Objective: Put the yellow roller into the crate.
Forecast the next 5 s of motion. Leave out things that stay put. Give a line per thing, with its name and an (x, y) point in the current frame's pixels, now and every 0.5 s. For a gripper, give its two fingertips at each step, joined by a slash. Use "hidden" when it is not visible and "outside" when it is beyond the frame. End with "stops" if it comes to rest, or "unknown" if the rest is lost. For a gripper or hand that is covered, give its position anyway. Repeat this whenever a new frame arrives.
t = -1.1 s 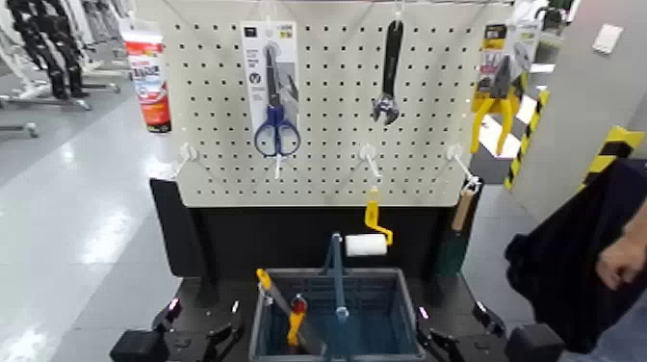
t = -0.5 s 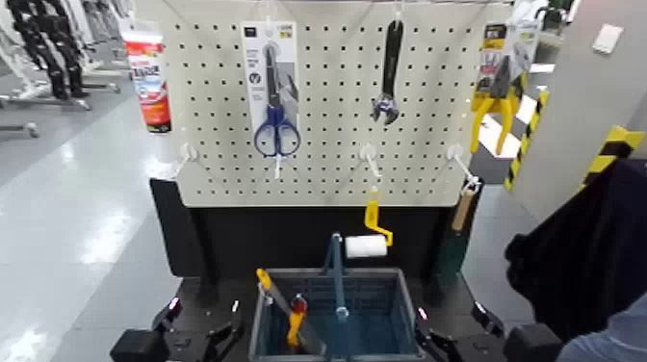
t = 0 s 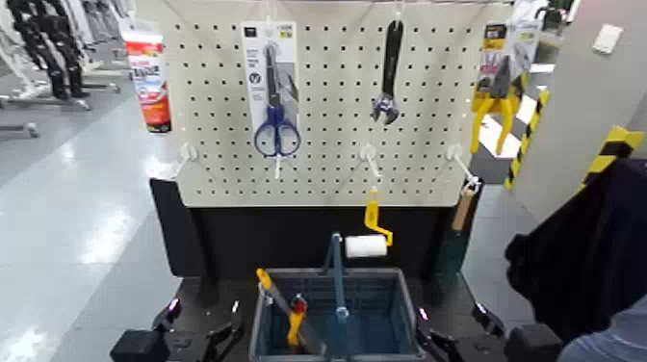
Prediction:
robot's right gripper: (420, 318)/(476, 310) (420, 318)/(476, 309) (413, 298)/(462, 281) (406, 274)/(447, 251) (396, 257)/(434, 230) (380, 246)/(413, 216) (374, 240)/(402, 208) (365, 238)/(389, 207) (359, 228)/(370, 214) (362, 221)/(363, 220) (362, 218)/(363, 218)

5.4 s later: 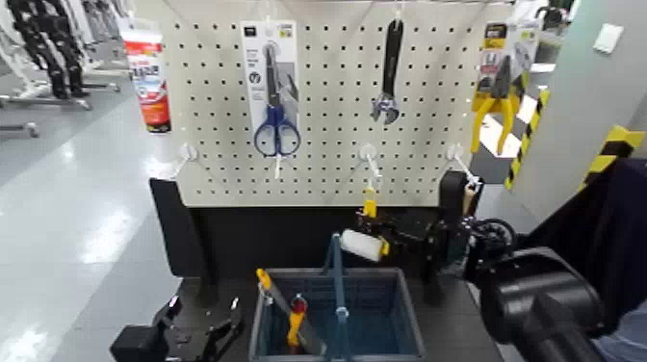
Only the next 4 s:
yellow paint roller: (367, 230) (374, 238) (381, 247) (388, 256) (375, 288) (351, 323) (343, 332) stops
robot's right gripper: (361, 219)/(362, 218) (371, 214)/(372, 213) (382, 216)/(383, 215) (383, 243)/(384, 243) (369, 275)/(370, 274) (348, 289)/(352, 284) (352, 297)/(373, 273) (376, 291)/(412, 263) (398, 295)/(444, 275)

